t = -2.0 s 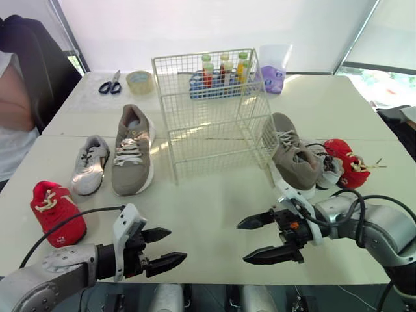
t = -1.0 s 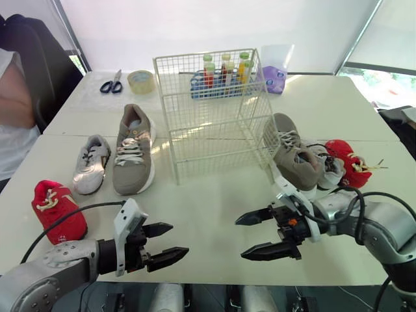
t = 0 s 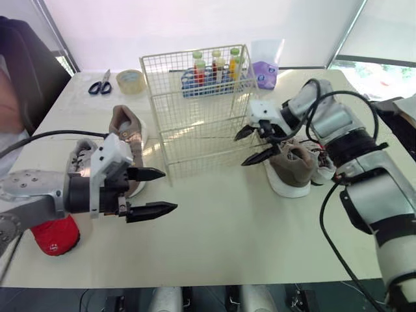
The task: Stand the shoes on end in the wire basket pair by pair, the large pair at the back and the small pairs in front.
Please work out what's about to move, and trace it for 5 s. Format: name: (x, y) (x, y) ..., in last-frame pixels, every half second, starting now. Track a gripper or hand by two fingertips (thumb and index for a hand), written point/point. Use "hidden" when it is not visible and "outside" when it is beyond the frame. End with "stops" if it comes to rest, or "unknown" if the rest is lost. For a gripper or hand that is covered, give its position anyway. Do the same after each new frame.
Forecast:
white wire basket: (205, 114) (203, 113) (203, 117) (200, 121) (197, 124) (195, 125) stops
large grey sneaker: (284, 154) (283, 154) (282, 153) (281, 153) (281, 153) (281, 153) (279, 153) (279, 153) (282, 141) (290, 117) hidden
left gripper: (166, 174)/(178, 205) (166, 174)/(180, 203) (170, 175)/(184, 204) (172, 175)/(186, 204) (174, 174)/(188, 203) (183, 180)/(196, 209) (208, 195)/(218, 229) (213, 199)/(224, 233) (209, 195)/(220, 227) (199, 182)/(210, 211) (161, 137)/(172, 158)
right gripper: (234, 140)/(241, 164) (235, 147)/(236, 155) (231, 165)/(229, 170) (227, 161)/(225, 170) (224, 150)/(222, 166) (243, 127)/(245, 142) (279, 149)/(296, 151) (284, 162)/(305, 159) (288, 149)/(296, 143) (306, 120)/(311, 109) outside

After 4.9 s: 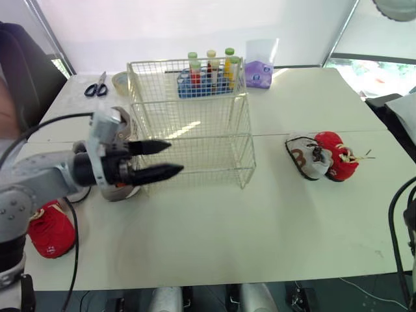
large grey sneaker: hidden (211, 85) (196, 99) (197, 100) (191, 40) (196, 19) (208, 23) (220, 27) (218, 35) (219, 40) (222, 45)
left gripper: (172, 144)/(184, 168) (118, 109)/(122, 121) (123, 116)/(134, 109) (133, 117)/(144, 104) (130, 74)/(132, 56) (137, 60)/(136, 40) (149, 64)/(150, 46) (162, 68)/(164, 53) (163, 76)/(166, 62) (165, 80)/(168, 66) (174, 92)/(181, 86)
right gripper: outside (278, 62)/(280, 47) (259, 79)/(261, 63) (259, 89)/(259, 76) (273, 76)/(275, 80) (274, 55)/(276, 70) (266, 29)/(269, 51) (259, 3)/(261, 31) (248, 10)/(253, 38) (236, 10)/(245, 40) (234, 15)/(244, 37)

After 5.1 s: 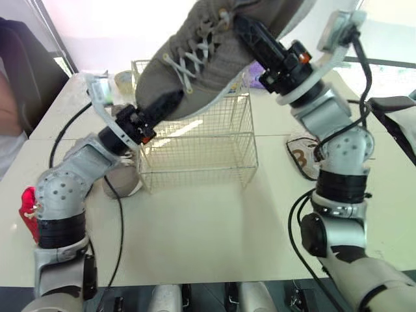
white wire basket: (195, 125) (192, 124) (194, 124) (196, 123) (198, 123) (199, 125) (199, 125) (199, 125) (203, 125) stops
large grey sneaker: (222, 45) (237, 13) (235, 31) (233, 48) (230, 63) (228, 73) (229, 82) (229, 85) (233, 86) stops
left gripper: (176, 95)/(184, 91) (146, 125)/(159, 139) (149, 125)/(163, 138) (153, 124)/(166, 137) (156, 123)/(169, 136) (160, 124)/(173, 136) (164, 128)/(177, 140) (165, 128)/(178, 138) (137, 104)/(152, 112) (117, 101)/(130, 106) (101, 113)/(112, 116)
right gripper: (235, 17)/(244, 36) (260, 0)/(270, 0) (250, 20)/(263, 10) (239, 41)/(257, 21) (233, 63)/(252, 31) (235, 82)/(253, 40) (250, 83)/(265, 43) (287, 60)/(305, 23) (247, 66)/(276, 37) (237, 71)/(264, 40) (247, 75)/(263, 36)

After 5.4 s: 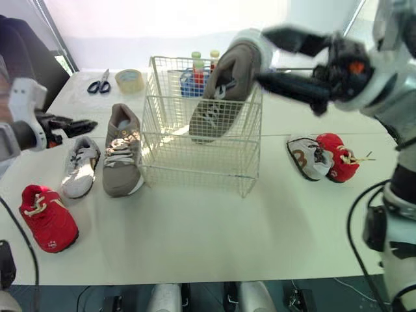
white wire basket: (203, 125) (204, 125) (210, 125) (211, 124) (209, 124) (207, 124) (209, 124) (209, 124) (208, 124) (204, 125) (204, 125)
large grey sneaker: (233, 85) (234, 85) (240, 86) (243, 85) (241, 85) (240, 85) (241, 85) (241, 86) (241, 86) (237, 86) (237, 87)
large grey sneaker: (124, 151) (124, 151) (127, 147) (129, 47) (166, 19) (187, 36) (186, 49) (195, 62) (200, 66) stops
small white sneaker: (309, 157) (311, 158) (316, 161) (317, 161) (316, 160) (314, 160) (315, 160) (315, 160) (314, 159) stops
small white sneaker: (81, 168) (81, 167) (84, 163) (87, 162) (85, 163) stops
left gripper: (88, 122)/(98, 123) (119, 135)/(123, 139) (127, 134)/(130, 137) outside (170, 3)/(178, 0) (165, 11)/(175, 12) (151, 24)/(174, 36) (131, 29)/(168, 50) (95, 17)/(131, 25) (116, 38)/(145, 47) (179, 149)/(195, 174)
right gripper: (255, 78)/(262, 33) (251, 188)/(235, 142) (242, 179)/(234, 135) (263, 145)/(265, 108) (279, 141)/(287, 109) (279, 145)/(290, 115) (274, 141)/(284, 113) (270, 137)/(281, 111) (273, 117)/(286, 94) (275, 121)/(285, 101) (298, 161)/(321, 150)

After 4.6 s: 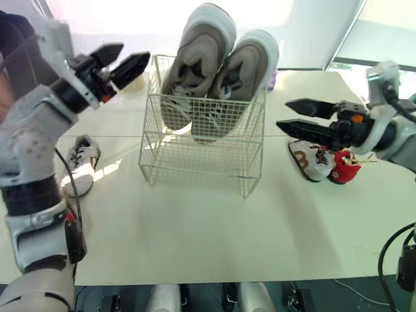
small white sneaker: (311, 158) (311, 159) (310, 159) (313, 146) (336, 81) (300, 83) (260, 104) (220, 63) (216, 40) (231, 55) (265, 53)
left gripper: (124, 44)/(150, 53) (192, 175)/(206, 205) (194, 181)/(209, 211) (185, 168)/(200, 193) (164, 119)/(176, 127) (174, 106)/(187, 95) (196, 119)/(212, 104) (184, 88)/(190, 69) (189, 70)/(192, 49) (204, 88)/(211, 72) (182, 119)/(195, 122)
right gripper: (276, 123)/(285, 103) (304, 170)/(330, 161) (300, 174)/(324, 172) (303, 157)/(321, 155) (328, 108)/(347, 100) (305, 114)/(326, 99) (279, 134)/(304, 114) (299, 111)/(301, 103) (279, 56)/(274, 76) (255, 38)/(260, 57) (278, 37)/(284, 47)

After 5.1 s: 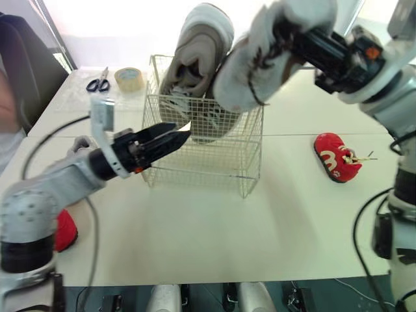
white wire basket: (202, 125) (203, 124) (203, 124) (203, 124) (204, 124) (207, 124) (209, 124) (210, 125) (212, 125) (214, 126) (217, 126)
large grey sneaker: (235, 86) (237, 84) (237, 84) (237, 84) (238, 85) (240, 85) (242, 86) (244, 87) (245, 88) (248, 89) (252, 90)
large grey sneaker: (196, 67) (197, 66) (197, 66) (197, 66) (198, 66) (201, 66) (204, 66) (208, 68) (212, 70) (217, 72) (222, 73)
small white sneaker: (273, 52) (244, 109) (228, 129) (228, 129) (229, 129) (231, 129) (233, 129) (234, 130) (236, 131) (238, 131) (241, 132)
small white sneaker: (80, 167) (80, 167) (80, 167) (80, 167) (80, 166) (83, 163) (91, 156) (120, 132) (149, 109) (175, 91) (180, 94)
left gripper: (176, 125)/(191, 133) (171, 162)/(185, 189) (170, 168)/(185, 194) (104, 154)/(115, 167) (55, 144)/(61, 147) (69, 150)/(73, 153) (86, 151)/(89, 154) (112, 132)/(117, 134) (137, 113)/(145, 113) (160, 98)/(169, 97) (165, 99)/(175, 99)
right gripper: (283, 36)/(289, 45) (255, 104)/(261, 93) (242, 118)/(247, 86) (247, 170)/(239, 133) (249, 210)/(232, 170) (240, 203)/(229, 165) (236, 195)/(230, 159) (247, 184)/(244, 152) (258, 173)/(258, 145) (265, 163)/(268, 139) (260, 160)/(264, 136)
human hand: outside outside outside outside (371, 97)/(374, 101) (376, 100)/(378, 103) (379, 102)/(382, 106) (381, 103)/(383, 108) (382, 105)/(384, 110) (383, 108)/(384, 113) (382, 112)/(382, 118)

